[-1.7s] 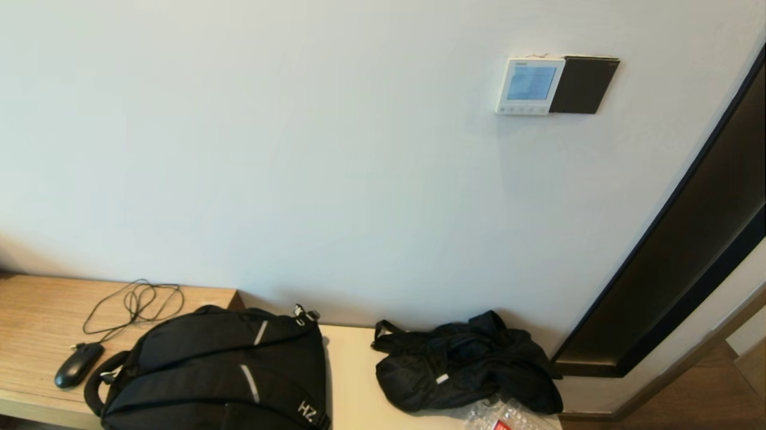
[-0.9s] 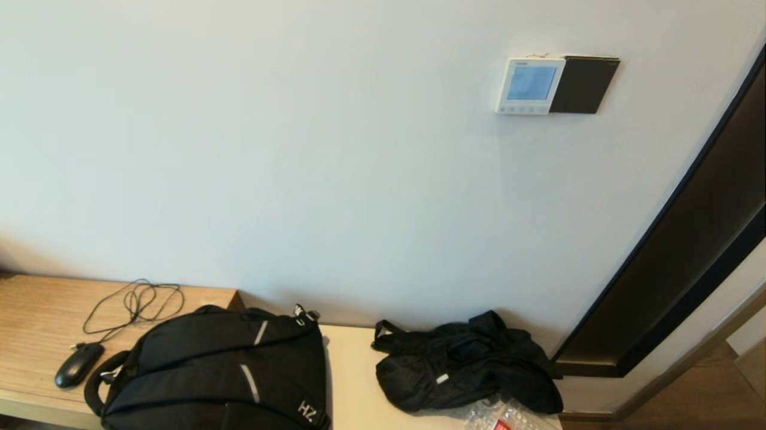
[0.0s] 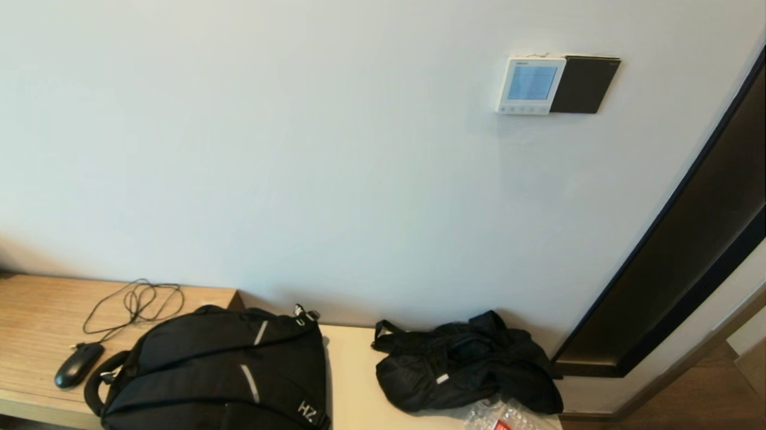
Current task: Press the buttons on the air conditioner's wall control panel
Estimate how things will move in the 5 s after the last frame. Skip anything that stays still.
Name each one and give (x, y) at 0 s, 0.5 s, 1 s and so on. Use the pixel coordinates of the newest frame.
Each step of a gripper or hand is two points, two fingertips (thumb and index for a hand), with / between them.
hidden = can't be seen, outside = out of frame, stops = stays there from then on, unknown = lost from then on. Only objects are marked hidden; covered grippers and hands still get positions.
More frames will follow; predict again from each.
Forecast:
robot's right gripper: outside (659, 125)/(661, 125) (594, 109)/(597, 109) (576, 103)/(578, 103) (564, 99)/(566, 99) (558, 101)/(560, 100) (553, 103)/(555, 103) (551, 101)/(553, 101) (536, 99)/(538, 99) stops

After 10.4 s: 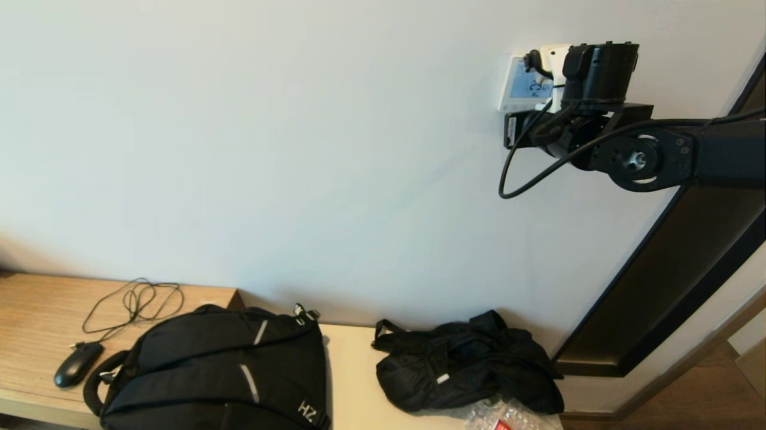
robot's right gripper: (528, 108)/(530, 108) (529, 103)/(531, 103) (527, 103)/(529, 102) (524, 104)/(527, 104) (530, 100)/(532, 100) (530, 101)/(533, 101) (531, 99)/(533, 99) (560, 86)/(562, 86) (649, 72)/(652, 72) (743, 89)/(746, 88) outside

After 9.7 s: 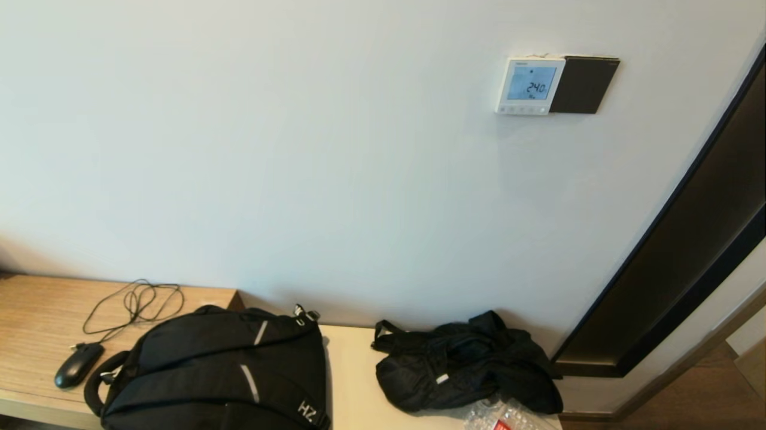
white smartphone: hidden hidden hidden hidden hidden hidden hidden (681, 361) (729, 301) hidden hidden
human hand: outside outside outside outside outside outside outside (714, 363)/(697, 380) (762, 299)/(750, 283) outside outside
robot's right gripper: outside outside outside (745, 113)/(748, 113) (621, 105)/(624, 105) (585, 110)/(587, 110) (574, 106)/(576, 106) (572, 102)/(574, 102) (566, 99)/(568, 99) (561, 103)/(564, 103) (559, 102)/(561, 102)

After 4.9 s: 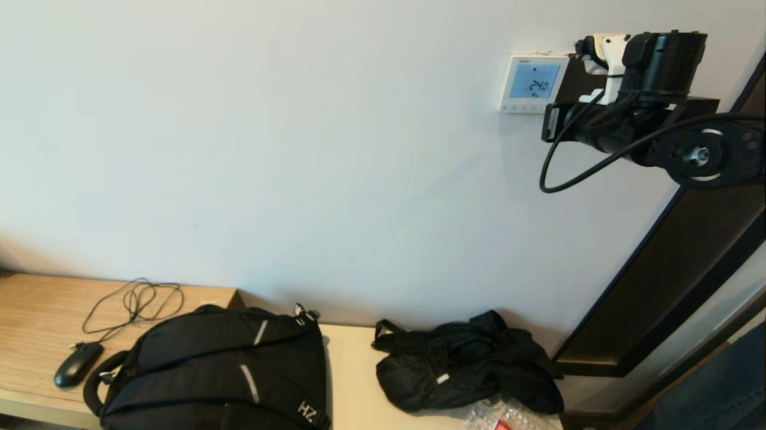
robot's right gripper: (560, 102)/(562, 102) (559, 103)/(561, 103) (558, 103)/(560, 103) (553, 103)/(555, 103) (552, 104)/(554, 103) (568, 94)/(570, 94) (634, 109)/(636, 109) (731, 205)/(735, 205) (759, 351)/(762, 351) outside outside

